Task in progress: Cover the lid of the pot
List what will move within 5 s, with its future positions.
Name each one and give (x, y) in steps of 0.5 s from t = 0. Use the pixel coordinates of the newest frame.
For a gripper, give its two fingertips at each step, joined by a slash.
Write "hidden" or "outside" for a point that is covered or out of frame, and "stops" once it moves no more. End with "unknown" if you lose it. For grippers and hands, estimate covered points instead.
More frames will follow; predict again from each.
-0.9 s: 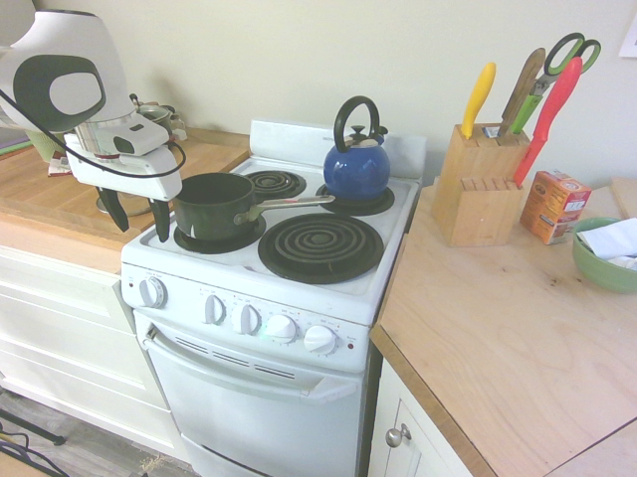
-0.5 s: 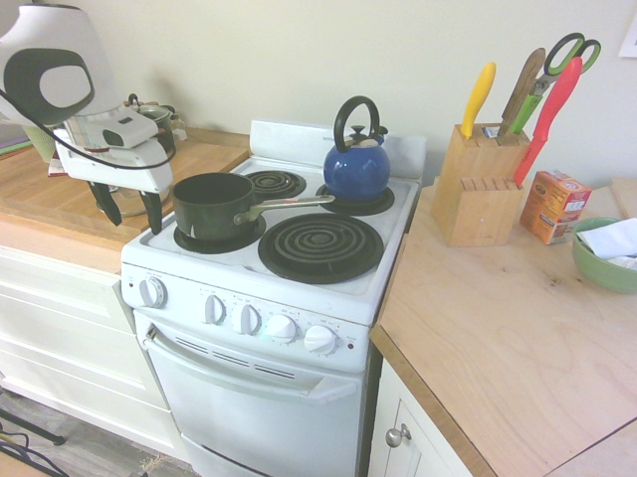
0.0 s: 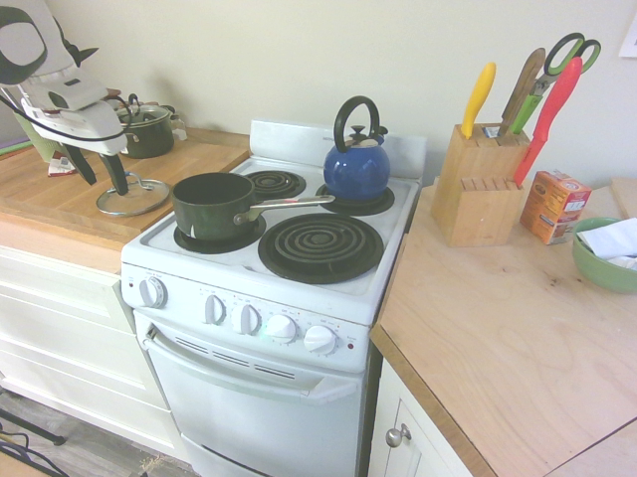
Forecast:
glass pot lid: (133, 196) (133, 196) (133, 196) (133, 196) (133, 196) (133, 196) (133, 195) (132, 185) (147, 156) (167, 137) (192, 141)
gripper: (121, 192)/(94, 183) (113, 183)/(99, 169) (114, 186)/(107, 170) (129, 183)/(126, 167) (125, 188)/(122, 171) (131, 182)/(130, 171) (133, 186)/(133, 182) (133, 178)/(133, 178) (146, 146)/(146, 146) (168, 122)/(168, 122) (196, 121)/(196, 121)

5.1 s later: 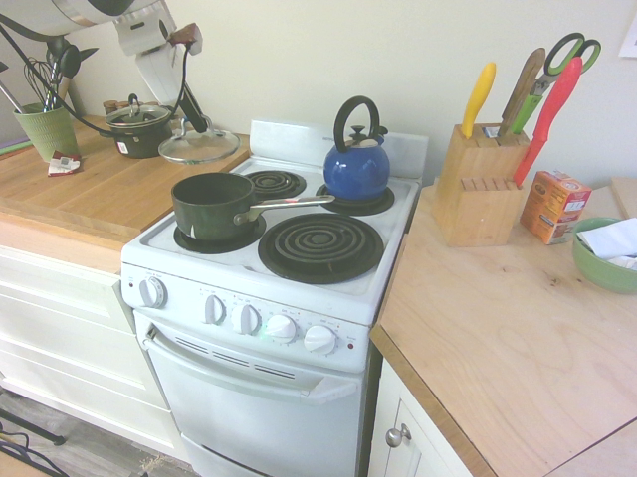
glass pot lid: (199, 145) (214, 166) (208, 182) (204, 186) (205, 185) (210, 182) (215, 178) (218, 175) (216, 178) (213, 180) (209, 185)
gripper: (203, 129)/(203, 129) (216, 153)/(216, 153) (211, 165)/(211, 165) (206, 172)/(206, 172) (209, 167)/(209, 167) (216, 165)/(216, 165) (212, 167)/(212, 167) (222, 159)/(222, 159) (215, 168)/(215, 168) (215, 167)/(215, 167) (210, 170)/(210, 170)

